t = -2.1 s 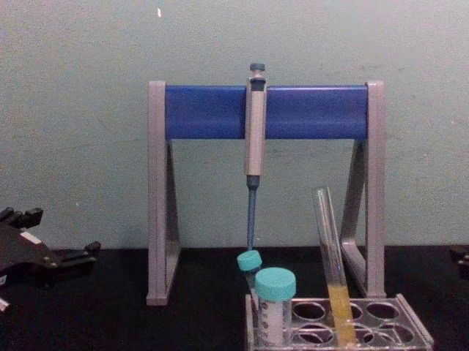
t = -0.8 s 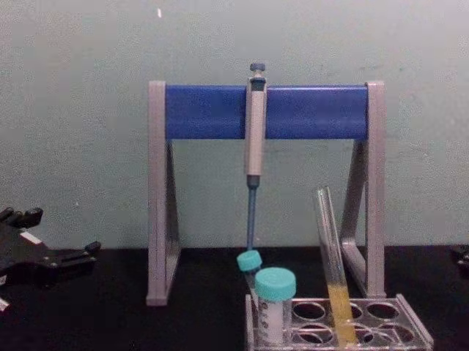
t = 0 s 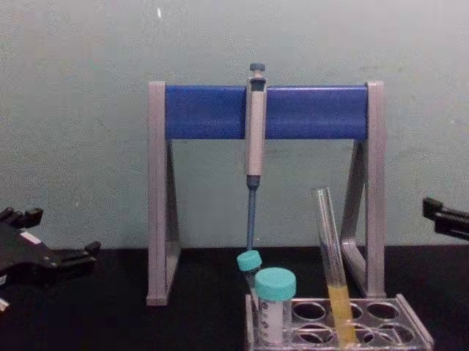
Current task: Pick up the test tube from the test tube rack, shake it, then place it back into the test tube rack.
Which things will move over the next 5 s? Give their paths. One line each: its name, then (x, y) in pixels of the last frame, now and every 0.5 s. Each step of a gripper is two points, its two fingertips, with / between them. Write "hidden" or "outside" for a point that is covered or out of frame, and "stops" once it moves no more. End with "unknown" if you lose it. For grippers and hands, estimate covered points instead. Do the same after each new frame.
glass test tube with yellow liquid: (335, 273) (335, 273) (335, 273) (335, 273) (335, 273) (335, 273) (335, 273) (336, 273) (338, 265) (349, 228) (359, 190)
robot's right gripper: (431, 206)/outside (368, 194)/(415, 165) (320, 221)/(361, 193) (306, 243)/(346, 217) (305, 253)/(345, 227) (306, 252)/(345, 227) (313, 246)/(337, 231) (323, 241)/(332, 235) (323, 241)/(332, 235) (319, 228)/(328, 222) (335, 164)/(345, 159)

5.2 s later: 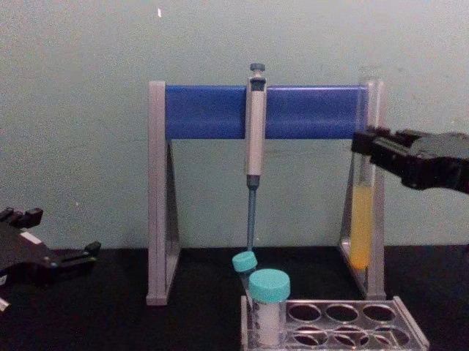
glass test tube with yellow liquid: (364, 173) (369, 157) (352, 156) (393, 182) (396, 173) (373, 166) (375, 178) (393, 186) (374, 173) (368, 174) (396, 187)
robot's right gripper: (358, 138)/(369, 133) (368, 123)/(379, 119) (345, 119)/(354, 115) (387, 141)/(394, 137) (411, 139)/(422, 134) (356, 129)/(366, 125) (361, 131)/(368, 128) (415, 148)/(423, 144) (390, 129)/(400, 126) (349, 132)/(357, 129) (395, 149)/(401, 145)

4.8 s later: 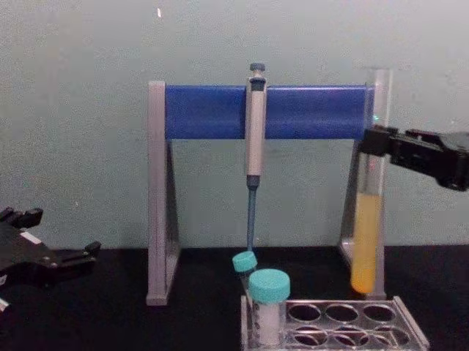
glass test tube with yellow liquid: (372, 181) (423, 193) (397, 174) (363, 170) (354, 185) (352, 204) (348, 221) (345, 235) (339, 251) (336, 264) (332, 271)
robot's right gripper: (365, 137)/(372, 134) (414, 152)/(422, 147) (395, 138)/(405, 133) (352, 128)/(361, 125) (359, 143)/(367, 139) (347, 168)/(355, 163) (341, 182)/(349, 177) (337, 198)/(345, 192) (330, 215)/(337, 208) (325, 230)/(333, 223) (321, 239)/(329, 232)

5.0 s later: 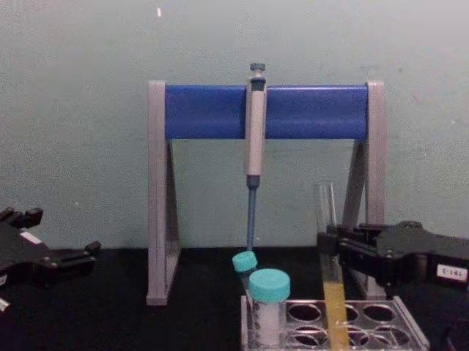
robot's right gripper: (321, 239)/(329, 232) (322, 244)/(329, 238) (322, 245)/(330, 238) (321, 245)/(330, 237) (311, 251)/(335, 230) (308, 256)/(340, 227) (331, 198)/(369, 173) (387, 211)/(439, 191) (408, 269)/(461, 252) stops

